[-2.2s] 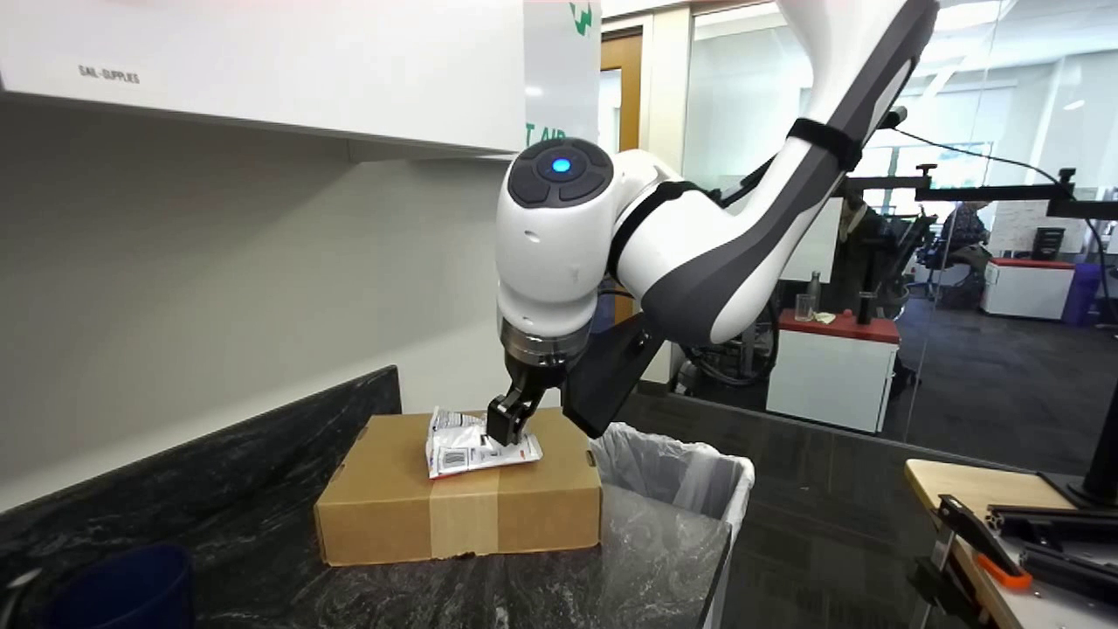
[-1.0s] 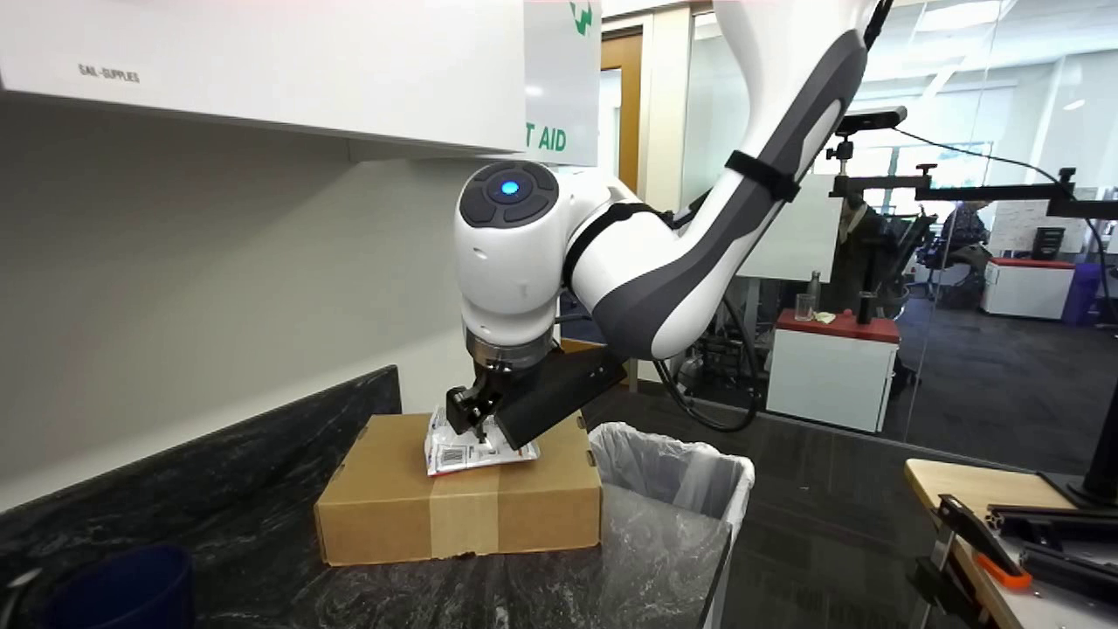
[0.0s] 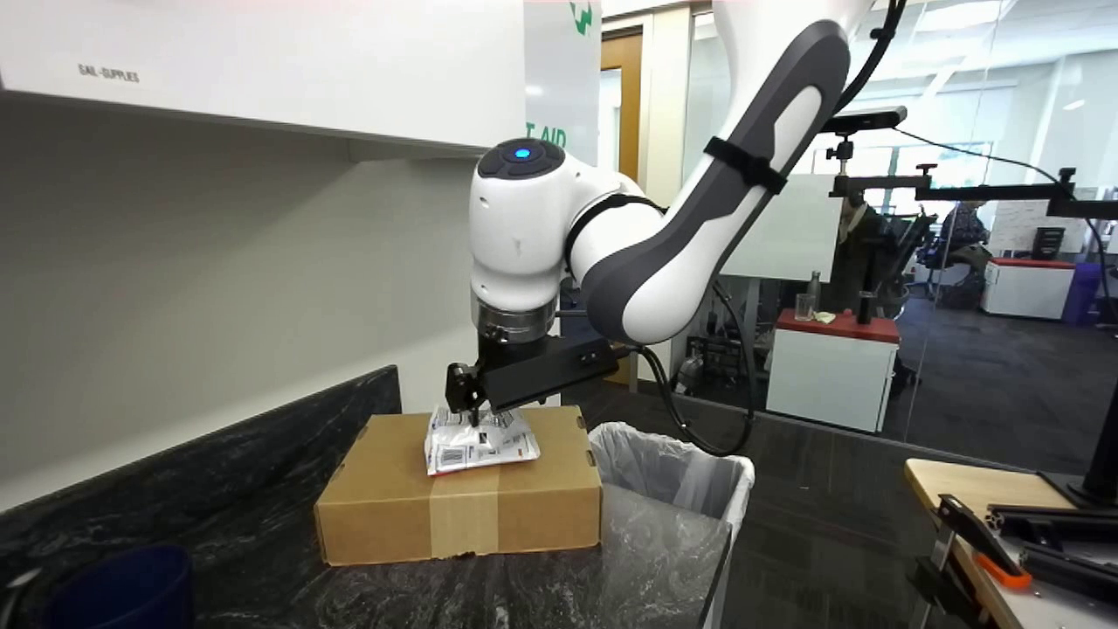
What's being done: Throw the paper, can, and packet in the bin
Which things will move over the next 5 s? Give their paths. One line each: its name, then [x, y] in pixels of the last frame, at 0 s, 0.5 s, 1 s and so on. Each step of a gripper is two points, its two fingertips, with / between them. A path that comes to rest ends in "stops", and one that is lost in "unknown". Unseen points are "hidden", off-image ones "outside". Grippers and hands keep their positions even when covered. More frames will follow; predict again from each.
white printed packet: [479, 440] [479, 440] [479, 440] [479, 440] [471, 440] [457, 444] [457, 442] [459, 453] [452, 463] [452, 451] [478, 413]
gripper: [536, 400]/[476, 421] [530, 398]/[472, 418] [543, 408]/[486, 427] [537, 420]/[483, 444] [519, 424]/[482, 440] [505, 425]/[496, 429] [500, 425]/[500, 425] [505, 433]/[504, 434] [497, 436]/[496, 437] [490, 412]/[489, 413] [512, 374]/[511, 374]

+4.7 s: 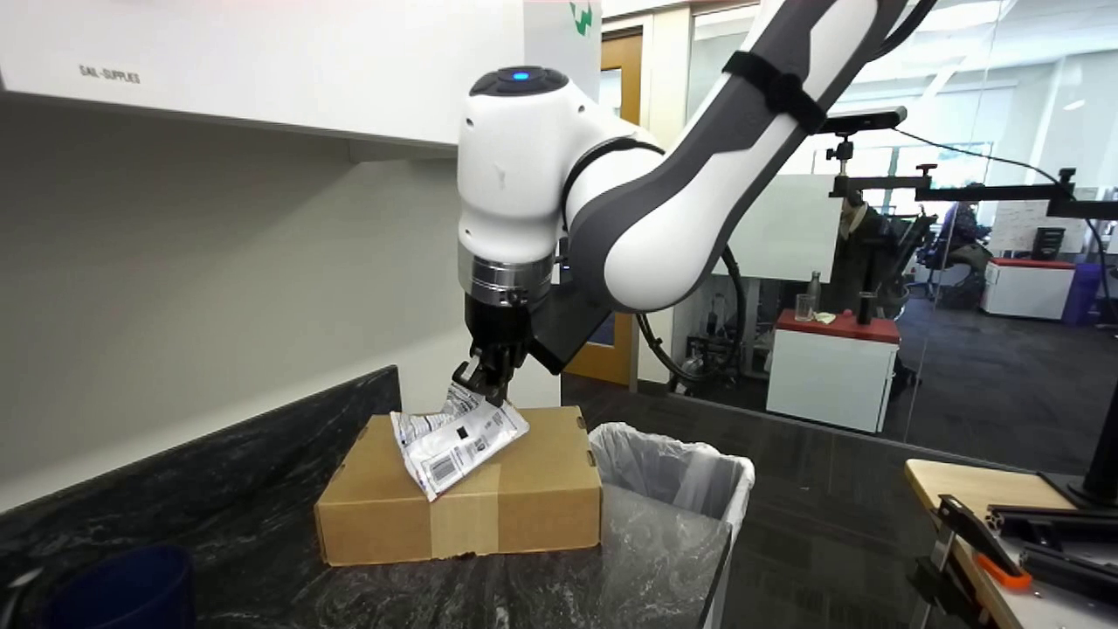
white printed packet: [456, 440] [489, 399] [503, 351] [520, 335] [540, 334] [563, 309] [581, 295] [593, 299] [610, 297] [633, 289] [647, 300]
gripper: [496, 398]/[495, 399] [519, 361]/[518, 361] [531, 311]/[530, 312] [544, 310]/[543, 311] [566, 306]/[565, 307] [587, 272]/[587, 273] [607, 259]/[607, 259] [618, 271]/[617, 271] [633, 270]/[632, 271] [658, 259]/[657, 260] [672, 275]/[672, 275]

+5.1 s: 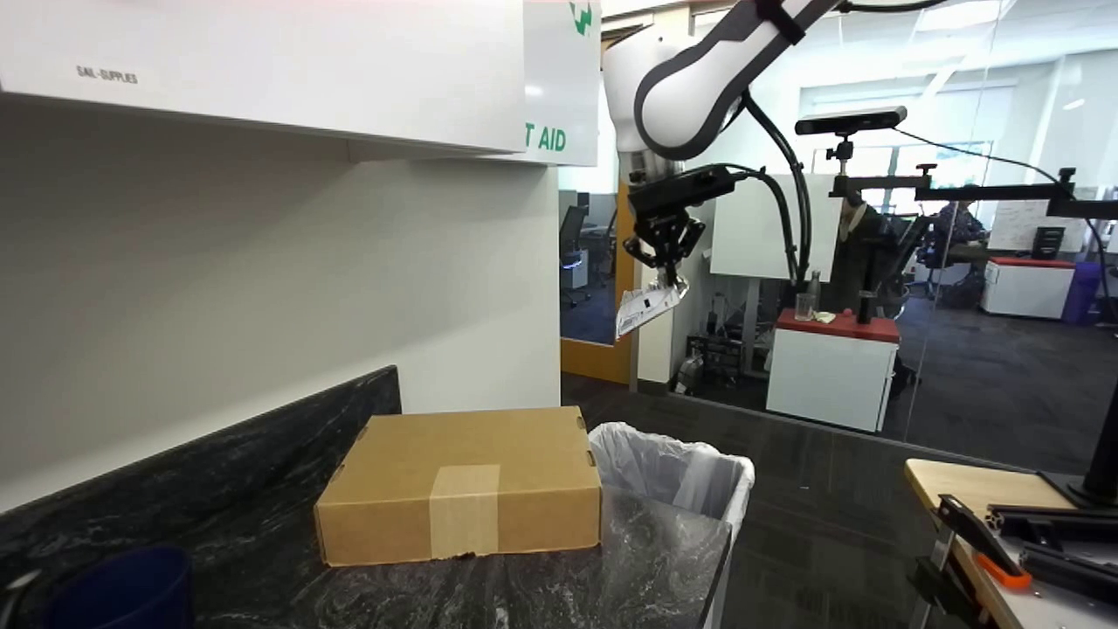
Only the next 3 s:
white printed packet: [650, 306] [660, 324] [671, 322] [673, 323] hidden hidden hidden
gripper: [672, 282]/[671, 283] [678, 305]/[677, 305] [692, 302]/[692, 302] [692, 300]/[692, 301] [700, 296]/[687, 303] [709, 286]/[680, 304] [715, 279]/[680, 301]

